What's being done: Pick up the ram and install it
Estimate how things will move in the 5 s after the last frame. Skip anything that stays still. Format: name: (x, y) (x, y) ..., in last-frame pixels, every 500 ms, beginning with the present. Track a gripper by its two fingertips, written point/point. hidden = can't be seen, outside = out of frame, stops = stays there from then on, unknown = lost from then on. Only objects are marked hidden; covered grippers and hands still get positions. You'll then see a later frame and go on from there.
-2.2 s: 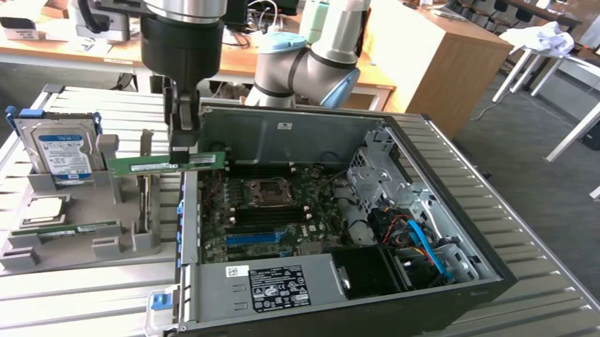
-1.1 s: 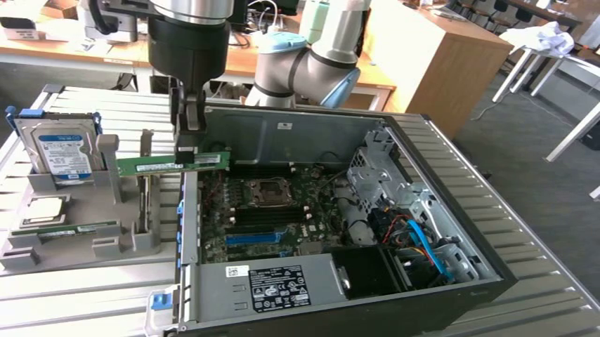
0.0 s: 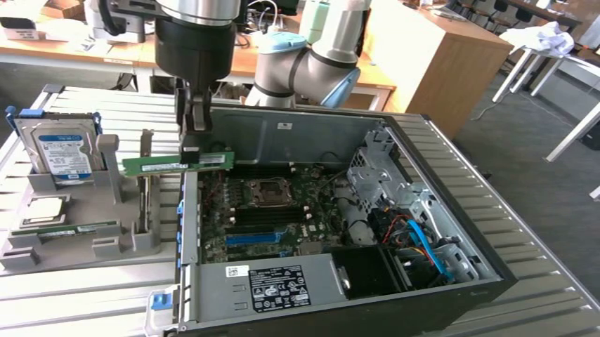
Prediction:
green RAM stick: (180, 164) (182, 164) (184, 164) (186, 164) (188, 164) (191, 164) (193, 165) (195, 165) (197, 165) (200, 165) (203, 165)
gripper: (189, 161)/(189, 162) (191, 161)/(191, 162) (193, 161)/(193, 162) (195, 161)/(195, 162) (197, 161)/(198, 162) (200, 161)/(200, 162) (202, 161)/(202, 162) (204, 161)/(205, 162) (207, 161)/(207, 162) (209, 161)/(210, 162) (212, 161)/(212, 162)

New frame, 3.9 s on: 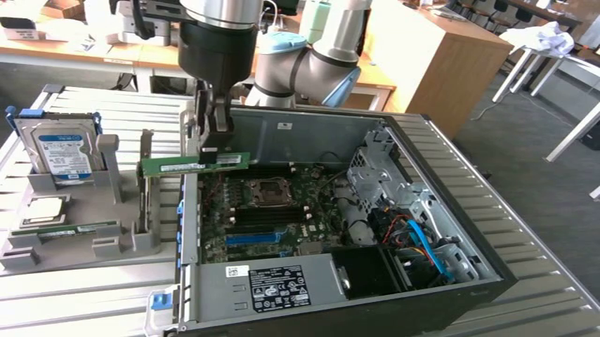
green RAM stick: (197, 165) (200, 165) (202, 165) (205, 165) (208, 165) (210, 165) (213, 165) (216, 165) (219, 165) (222, 165) (226, 165)
gripper: (206, 161)/(207, 162) (209, 161)/(209, 162) (212, 161)/(212, 162) (214, 161)/(215, 163) (217, 161)/(217, 163) (219, 161)/(219, 163) (222, 161)/(222, 163) (224, 161)/(225, 163) (227, 162)/(228, 163) (231, 162)/(231, 163) (234, 162)/(235, 163)

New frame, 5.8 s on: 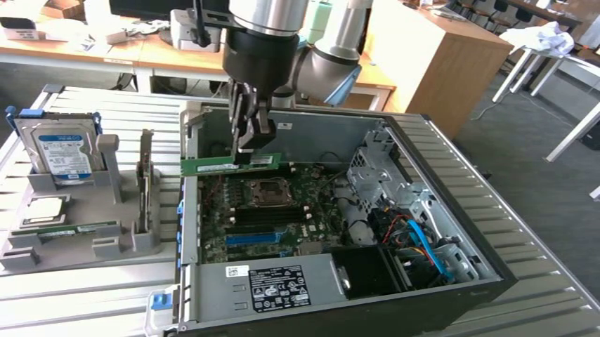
green RAM stick: (232, 165) (235, 165) (238, 165) (242, 165) (244, 165) (247, 165) (250, 165) (253, 166) (257, 166) (260, 166) (264, 166)
gripper: (241, 162)/(241, 163) (244, 162)/(244, 163) (247, 162)/(247, 163) (250, 162)/(250, 163) (253, 162)/(253, 163) (256, 162)/(256, 163) (259, 162)/(260, 163) (262, 162)/(263, 163) (266, 162)/(266, 163) (269, 162)/(270, 163) (273, 162)/(274, 163)

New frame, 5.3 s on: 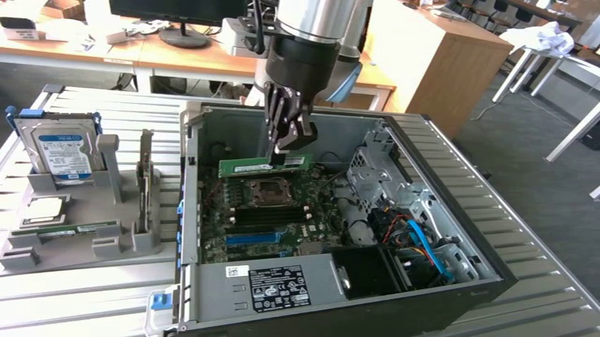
green RAM stick: (266, 166) (269, 166) (272, 166) (275, 166) (278, 166) (282, 166) (285, 166) (288, 166) (291, 166) (295, 166) (297, 166)
gripper: (275, 162)/(275, 163) (278, 162)/(279, 164) (281, 162)/(282, 164) (284, 162)/(285, 164) (287, 163)/(288, 164) (291, 163)/(292, 164) (295, 163)/(295, 164) (298, 163)/(299, 164) (301, 163)/(302, 164) (304, 163)/(305, 164) (307, 163)/(308, 164)

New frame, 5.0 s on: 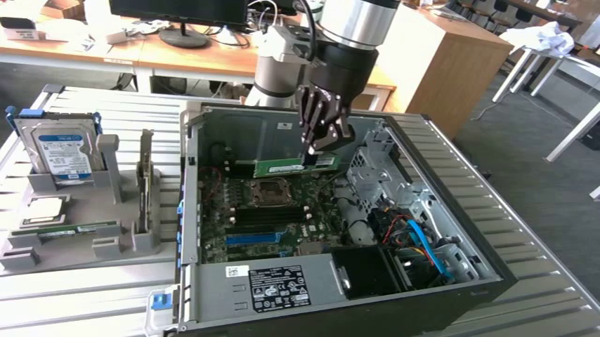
green RAM stick: (297, 166) (301, 166) (304, 166) (307, 166) (311, 166) (313, 166) (316, 166) (320, 166) (324, 166) (327, 166) (330, 166)
gripper: (307, 163)/(308, 164) (310, 163)/(311, 164) (313, 163)/(314, 164) (317, 163)/(317, 164) (320, 163)/(320, 164) (323, 163)/(323, 164) (326, 163)/(326, 164) (329, 163)/(330, 164) (333, 163)/(334, 164) (336, 163)/(337, 164) (339, 163)/(340, 164)

